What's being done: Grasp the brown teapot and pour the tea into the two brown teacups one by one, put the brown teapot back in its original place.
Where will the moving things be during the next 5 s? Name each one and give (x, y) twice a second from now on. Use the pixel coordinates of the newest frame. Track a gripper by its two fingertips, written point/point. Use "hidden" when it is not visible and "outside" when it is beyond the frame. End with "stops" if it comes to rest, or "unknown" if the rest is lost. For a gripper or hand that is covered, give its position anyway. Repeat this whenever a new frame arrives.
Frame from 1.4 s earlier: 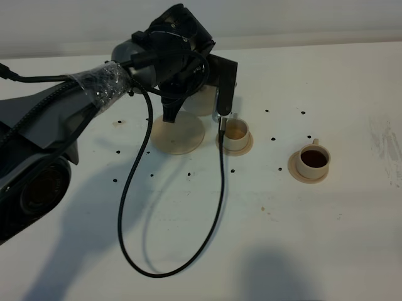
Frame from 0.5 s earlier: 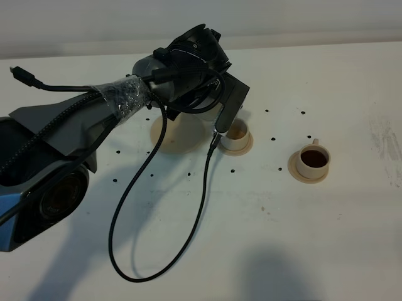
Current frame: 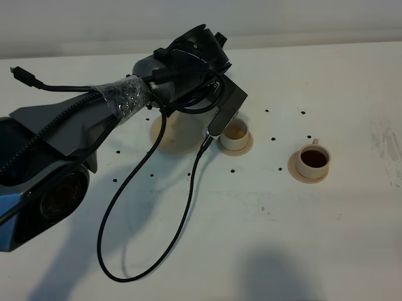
brown teapot: (205, 101) (208, 103) (211, 104) (213, 106) (214, 107) (216, 107) hidden hidden hidden hidden (214, 110)
black robot gripper: (186, 87)/(190, 91) (191, 86)/(195, 90) (196, 85)/(200, 89) (201, 84)/(205, 89) (205, 84)/(209, 88) (208, 84)/(213, 88) (211, 84)/(215, 88) (213, 83)/(217, 87) (209, 85)/(214, 89) (205, 86)/(209, 91) (199, 90)/(203, 95)

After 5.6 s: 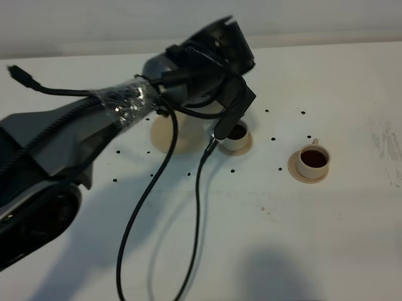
brown teapot: (208, 104) (232, 130) (209, 157) (197, 171) (185, 155) (172, 134) (173, 124) stops
black robot gripper: (187, 93)/(191, 98) (198, 129)/(200, 136) (176, 166)/(181, 172) (165, 185)/(172, 189) (154, 174)/(161, 178) (146, 157)/(154, 161) (153, 147)/(162, 150) (159, 146)/(168, 148) (154, 145)/(172, 149) (119, 157)/(154, 171) (85, 205)/(124, 225)

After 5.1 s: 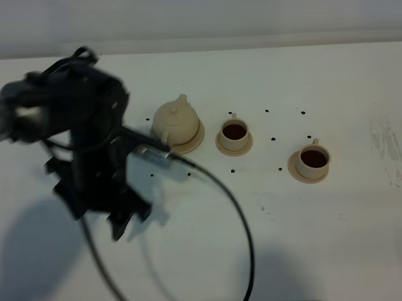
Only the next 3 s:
black robot gripper: (77, 218)/(116, 240) (26, 271)/(68, 293) outside outside outside outside outside

